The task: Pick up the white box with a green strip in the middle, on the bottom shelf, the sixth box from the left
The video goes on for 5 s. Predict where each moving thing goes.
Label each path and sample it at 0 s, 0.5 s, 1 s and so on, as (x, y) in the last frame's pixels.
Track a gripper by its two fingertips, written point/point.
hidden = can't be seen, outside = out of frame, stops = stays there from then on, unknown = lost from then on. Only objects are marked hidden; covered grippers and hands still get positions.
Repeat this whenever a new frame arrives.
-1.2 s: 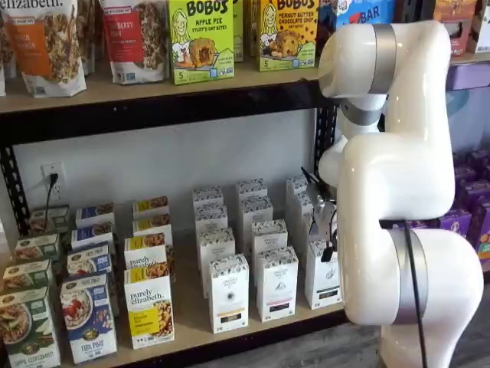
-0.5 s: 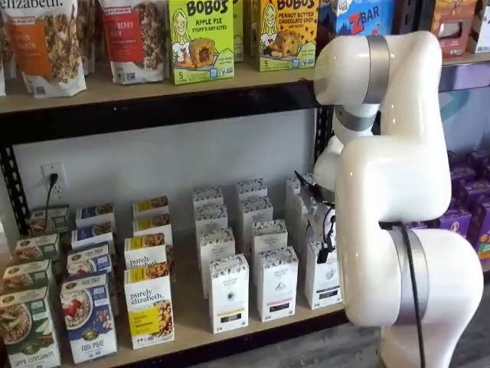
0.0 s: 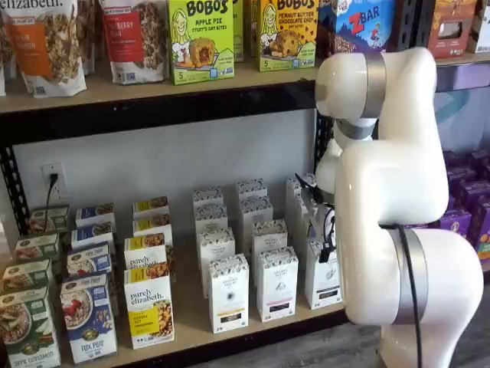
white box with green strip: (325, 274) (325, 274) (325, 274) (325, 274) (325, 274) (325, 274) (325, 274) (325, 278) (324, 288) (323, 288) (318, 277)
robot gripper: (323, 263)/(313, 240) (326, 268)/(317, 245) (327, 269)/(318, 248) (327, 270)/(319, 251) (326, 270)/(320, 254) (326, 269)/(321, 257) (325, 269)/(320, 257) (325, 272)/(320, 260) (324, 281)/(319, 269) (321, 281)/(316, 268) (316, 268)/(312, 256)

